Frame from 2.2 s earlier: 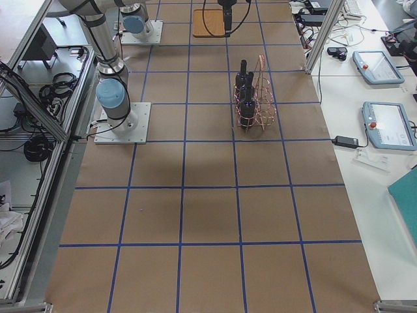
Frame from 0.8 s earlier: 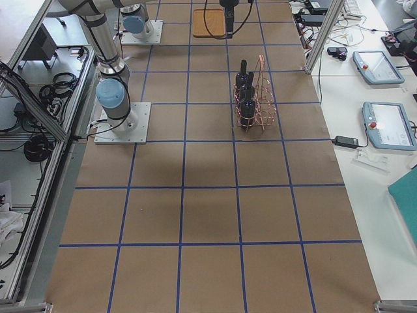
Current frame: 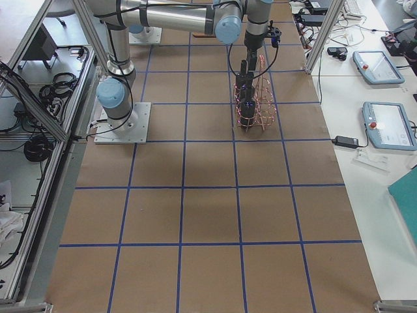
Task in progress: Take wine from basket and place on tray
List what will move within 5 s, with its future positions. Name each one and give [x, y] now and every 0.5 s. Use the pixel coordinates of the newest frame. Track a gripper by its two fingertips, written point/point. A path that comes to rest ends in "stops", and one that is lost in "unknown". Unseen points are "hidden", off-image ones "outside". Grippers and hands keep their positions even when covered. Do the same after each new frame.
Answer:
dark wine bottle: [248, 98] [248, 98] [248, 98] [248, 98] [238, 81] [227, 62] [214, 52] [209, 46] [203, 39] [210, 38] [216, 38]
robot's right gripper: [249, 61]/[250, 75] [247, 69]/[248, 82] [251, 76]/[251, 82] [254, 74]/[254, 79] [250, 57]/[250, 61] [234, 32]/[234, 37] [210, 23]/[209, 28] [200, 19]/[198, 23] [204, 14]/[202, 18] [214, 15]/[212, 19] [219, 19]/[217, 22]

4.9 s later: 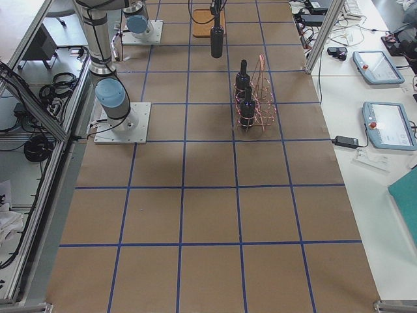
robot's left gripper: outside outside outside outside outside outside outside outside outside outside/[212, 8] [209, 7]/[208, 16]
robot's right gripper: [218, 18]/[217, 22] [218, 20]/[215, 23] [215, 18]/[212, 21] [213, 16]/[210, 20] [213, 16]/[210, 19] [213, 14]/[208, 20] [215, 8]/[207, 18] [217, 9]/[209, 19] [213, 20]/[209, 31] [215, 25]/[214, 37] [218, 24]/[218, 36]

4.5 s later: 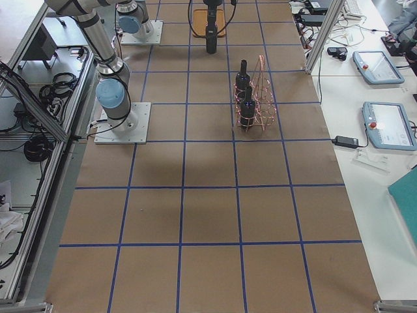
dark wine bottle: [211, 35] [211, 35] [211, 35] [211, 35] [211, 35] [211, 35] [212, 35] hidden hidden hidden [210, 8]
robot's left gripper: outside/[212, 7] [209, 7]/[208, 16] [213, 12]/[212, 20] [213, 15]/[212, 23] [212, 17]/[211, 24] [211, 19]/[210, 24] [212, 20]/[211, 23] [213, 16]/[212, 19] outside/[217, 1] outside outside

